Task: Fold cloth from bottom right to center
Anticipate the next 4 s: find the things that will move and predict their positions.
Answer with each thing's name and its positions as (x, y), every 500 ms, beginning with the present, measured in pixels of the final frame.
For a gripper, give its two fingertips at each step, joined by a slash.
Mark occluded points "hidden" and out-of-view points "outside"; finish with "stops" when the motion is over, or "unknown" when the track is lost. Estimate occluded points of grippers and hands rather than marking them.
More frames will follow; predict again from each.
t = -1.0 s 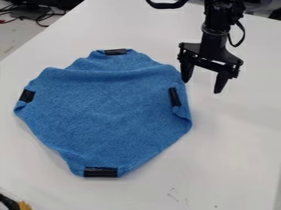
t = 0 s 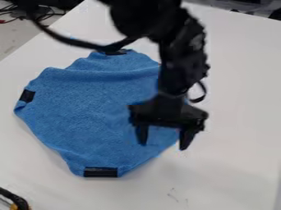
blue cloth: (105, 110) (105, 110) (106, 110) (107, 109) (109, 107) (109, 96) (105, 88) (100, 82) (97, 79)
black robot gripper: (143, 145)/(182, 149) (104, 171)/(144, 171) (106, 165)/(142, 169) (113, 160)/(137, 160) (127, 151)/(140, 151) (134, 112)/(143, 113) (127, 91)/(141, 94) (116, 79)/(139, 85) (110, 71)/(137, 79)

